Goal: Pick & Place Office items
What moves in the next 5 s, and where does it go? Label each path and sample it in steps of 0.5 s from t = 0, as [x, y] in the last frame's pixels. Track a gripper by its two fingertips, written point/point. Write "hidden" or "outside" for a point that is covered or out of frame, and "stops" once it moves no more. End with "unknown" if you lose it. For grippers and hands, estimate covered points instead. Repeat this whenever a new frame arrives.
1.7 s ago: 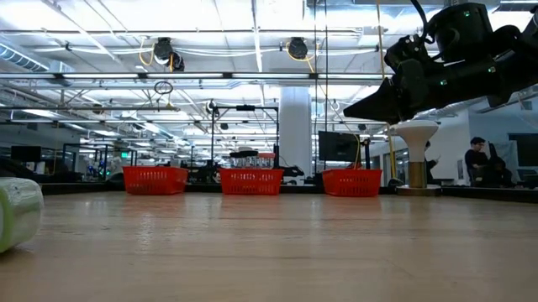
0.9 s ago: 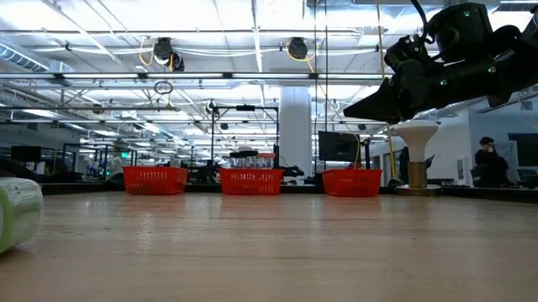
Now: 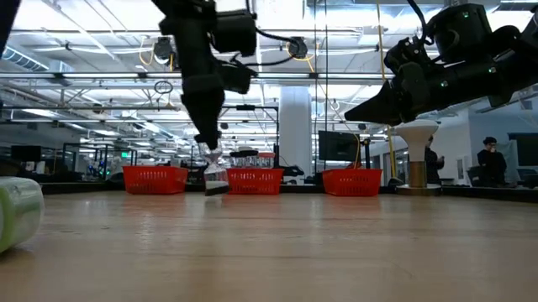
hourglass with black caps: [212, 164] [224, 167] [236, 169] [242, 170] stops
robot's left gripper: [211, 149]/[211, 147] [247, 157]/[248, 157] [240, 158]/[241, 156] [239, 156]/[240, 151] [241, 157]/[243, 154] [241, 137]/[242, 132] [230, 122]/[229, 117] [198, 131]/[198, 130] [197, 125]/[197, 125] stops
robot's right gripper: [346, 114]/[346, 114] [346, 115]/[346, 115] [346, 115]/[346, 115] [346, 115]/[346, 115] [346, 115]/[346, 115] [346, 115]/[346, 115] [344, 111]/[344, 111] [312, 111]/[312, 112] [260, 112]/[269, 119] [235, 124]/[251, 131] [228, 137]/[243, 142]

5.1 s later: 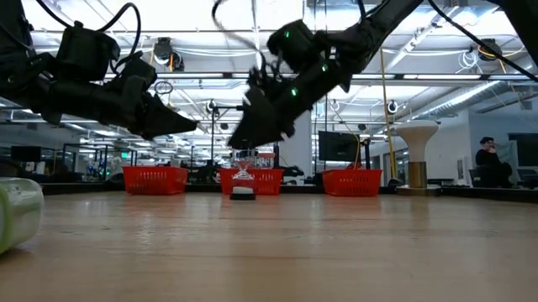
hourglass with black caps: [243, 170] [243, 170] [245, 169] [265, 140] [268, 136] [270, 143] [272, 151] [271, 159] [271, 167] stops
robot's right gripper: [231, 145]/[245, 149] [232, 146]/[243, 149] [232, 145]/[241, 147] [256, 109]/[266, 111] [262, 118]/[272, 119] [261, 128]/[271, 128] [265, 133]/[275, 133] [263, 141]/[273, 142] [261, 138]/[274, 139] [273, 104]/[281, 106] [288, 133]/[289, 133]

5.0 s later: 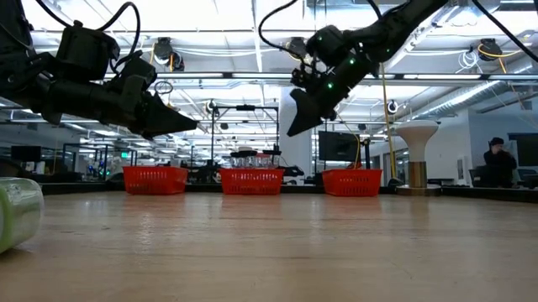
clear container with green lid: [13, 215] [13, 215] [13, 215] [13, 215] [13, 215] [13, 215] [13, 215] [38, 208] [99, 191] [159, 174] [284, 183]
robot's left gripper: [197, 125]/[197, 125] [197, 126]/[197, 125] [196, 126]/[196, 124] [201, 138]/[200, 138] [177, 123]/[174, 122] [134, 119]/[130, 118] [95, 121]/[54, 105] [72, 137]/outside [62, 178]/outside [124, 177]/[79, 184] [249, 142]/[243, 142]
robot's right gripper: [288, 133]/[289, 133] [276, 157]/[276, 157] [275, 144]/[275, 144] [306, 131]/[306, 131] [338, 115]/[338, 115] [350, 97]/[350, 97] [356, 92]/[356, 92] [356, 94]/[356, 94] [357, 95]/[357, 95] [359, 88]/[359, 88] [370, 87]/[370, 87]

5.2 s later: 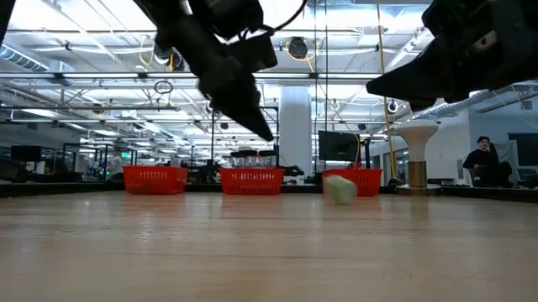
clear container with green lid: [340, 190] [419, 190] [487, 191] [495, 191] [493, 192] [494, 192] [492, 192] [494, 192] [478, 188] [430, 179] [370, 173]
robot's left gripper: [269, 140]/[268, 140] [272, 141]/[272, 141] [273, 136]/[273, 136] [271, 115]/[271, 114] stops
robot's right gripper: [372, 88]/[372, 88] [357, 94]/[357, 94] [360, 120]/[360, 120] [369, 163]/[369, 163] [390, 155]/[390, 155] [419, 155]/[422, 154] [464, 160]/[476, 151] [481, 184]/[497, 176] [490, 193]/[501, 188] [394, 170]/[402, 171] [348, 164]/[354, 166]

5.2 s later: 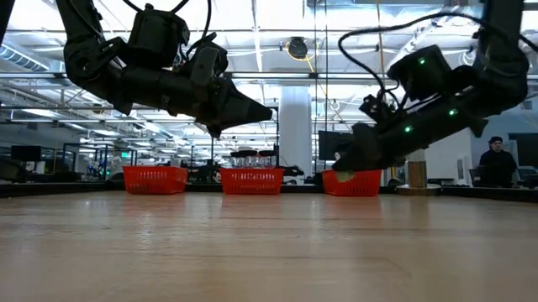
clear container with green lid: [346, 170] [338, 180] [332, 187] [334, 188] [337, 189] stops
robot's right gripper: [337, 168]/[343, 169] [321, 183]/[327, 182] [322, 188]/[329, 186] [325, 190]/[334, 187] [333, 155]/[347, 159] [339, 148]/[346, 150] [334, 152]/[345, 154] [330, 154]/[349, 157] [329, 154]/[350, 158] [330, 165]/[351, 169] [335, 196]/[352, 196]

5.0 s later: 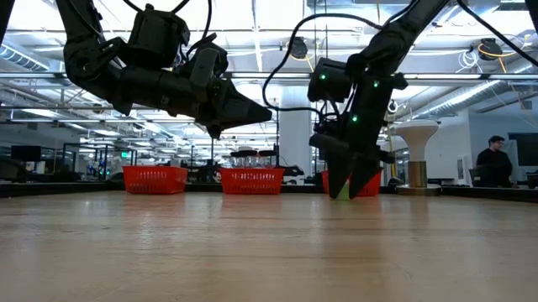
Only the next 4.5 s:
clear container with green lid: [340, 190] [339, 165] [343, 145] [342, 157] [339, 166] [347, 163] [350, 165] [351, 169] [351, 179] [351, 181]
robot's right gripper: [335, 196]/[352, 196] [330, 160]/[338, 162] [340, 144]/[349, 145] [335, 163]/[343, 163] [332, 165]/[340, 165] [338, 161]/[347, 161] [342, 164]/[351, 164] [344, 169]/[354, 170] [342, 166]/[352, 166] [329, 135]/[329, 135]

